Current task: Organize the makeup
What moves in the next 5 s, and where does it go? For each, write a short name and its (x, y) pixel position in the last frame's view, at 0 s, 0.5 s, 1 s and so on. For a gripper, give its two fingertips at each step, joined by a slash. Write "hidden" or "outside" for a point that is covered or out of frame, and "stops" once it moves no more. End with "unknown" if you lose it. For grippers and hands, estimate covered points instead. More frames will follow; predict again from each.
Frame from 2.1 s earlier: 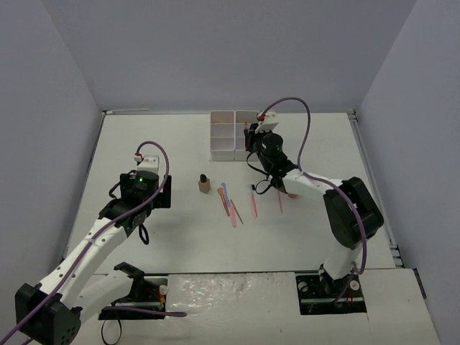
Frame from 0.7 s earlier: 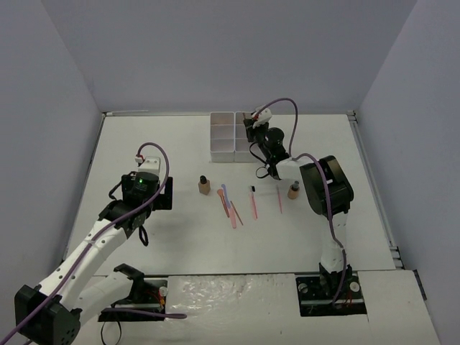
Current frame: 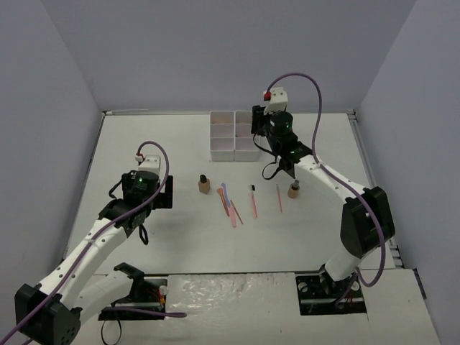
thin pink makeup brush: (280, 198) (280, 198) (280, 198) (279, 198) (270, 171) (254, 131) (245, 125) (246, 129) (248, 136) stops
robot's right gripper: (256, 117)/(269, 115) (272, 178)/(284, 177) (274, 191)/(283, 191) (277, 194)/(279, 194) (268, 169)/(269, 169) (246, 121)/(247, 120) (239, 120)/(240, 118) (239, 123)/(240, 121) (243, 132)/(247, 127) (246, 132)/(256, 127) (259, 191)/(266, 191)

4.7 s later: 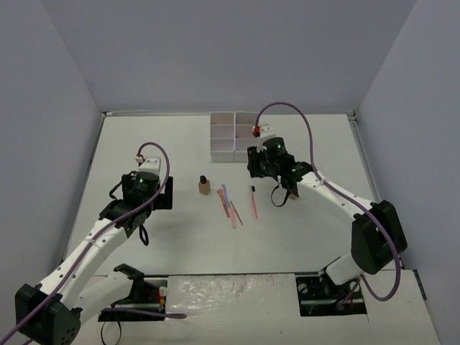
robot's right gripper: (250, 167)/(258, 165) (259, 193)/(266, 192) (256, 200)/(262, 200) (253, 201)/(258, 200) (252, 199)/(259, 199) (251, 199)/(258, 199) (249, 199)/(255, 199) (249, 198)/(255, 198) stops

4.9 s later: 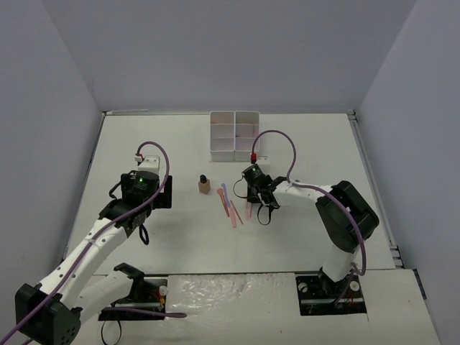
pink brow brush with black bristles: (252, 200) (249, 172) (247, 131) (244, 121) (243, 123) (246, 130) (245, 138) stops
robot's right gripper: (252, 197)/(254, 197) (254, 187)/(255, 187) (248, 122)/(249, 121) (240, 119)/(241, 118) (239, 121)/(240, 120) (241, 124)/(242, 122) (242, 132)/(244, 128) (239, 132)/(247, 125) (234, 202)/(240, 198) (235, 212)/(239, 210) (236, 212)/(240, 210)

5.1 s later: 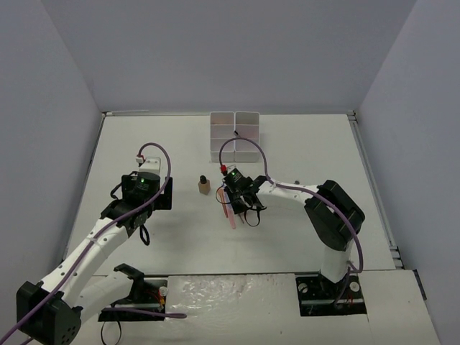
thin copper makeup brush: (238, 211) (237, 203) (254, 136) (252, 132) (250, 132) hidden hidden hidden hidden hidden hidden
orange powder brush: (223, 202) (223, 202) (223, 202) (223, 202) (223, 202) (223, 202) (223, 202) (223, 202) (223, 202) (234, 172) (247, 137)
robot's right gripper: (236, 209)/(240, 208) (236, 198)/(237, 197) (245, 130)/(246, 130) (245, 126)/(245, 125) (245, 127)/(246, 124) (244, 133)/(250, 126) (216, 175)/(224, 171) (217, 203)/(224, 201) (218, 204)/(225, 203) (223, 199)/(225, 199) (245, 135)/(247, 134)

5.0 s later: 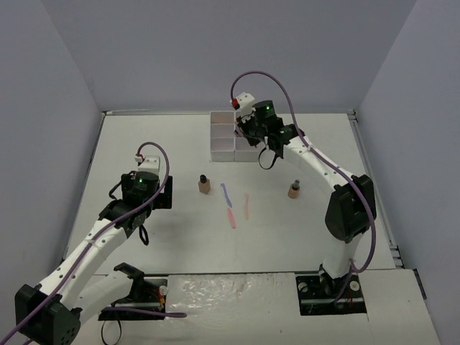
orange powder brush: (247, 137) (246, 130) (244, 125) (241, 127) (246, 137) stops
robot's left gripper: (136, 194)/(164, 195) (136, 194)/(165, 196) (137, 195)/(165, 196) (137, 195)/(165, 197) (137, 195)/(165, 196) (156, 193)/(184, 193) (202, 206)/(228, 206) (219, 216)/(240, 216) (229, 219)/(231, 219) (229, 182)/(232, 183) (214, 125)/(216, 127)
robot's right gripper: (245, 135)/(247, 134) (250, 128)/(251, 126) (245, 126)/(245, 124) (242, 130)/(244, 126) (244, 126)/(251, 117) (266, 121)/(292, 111) (292, 167)/(319, 169) (296, 178)/(324, 181) (296, 180)/(324, 182) (295, 176)/(324, 177) (297, 175)/(327, 176)

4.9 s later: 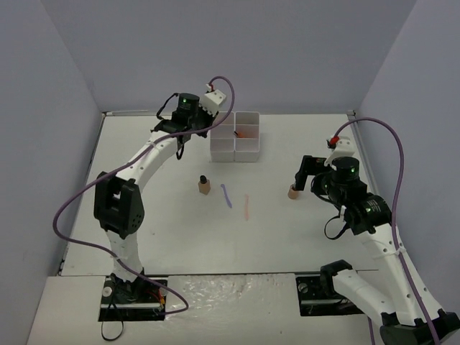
robot's left gripper: (212, 125)/(214, 127) (220, 130)/(222, 133) (225, 130)/(226, 133) (219, 123)/(227, 134) (228, 134)/(252, 141) (214, 183)/(235, 180) (217, 192)/(230, 190) (220, 194)/(226, 193) (224, 183)/(226, 183) (221, 135)/(223, 137) (226, 136)/(227, 139)
robot's right gripper: (297, 175)/(326, 177) (296, 174)/(325, 177) (294, 175)/(322, 178) (293, 177)/(322, 179) (291, 178)/(319, 179) (290, 180)/(318, 179) (289, 184)/(317, 183) stops

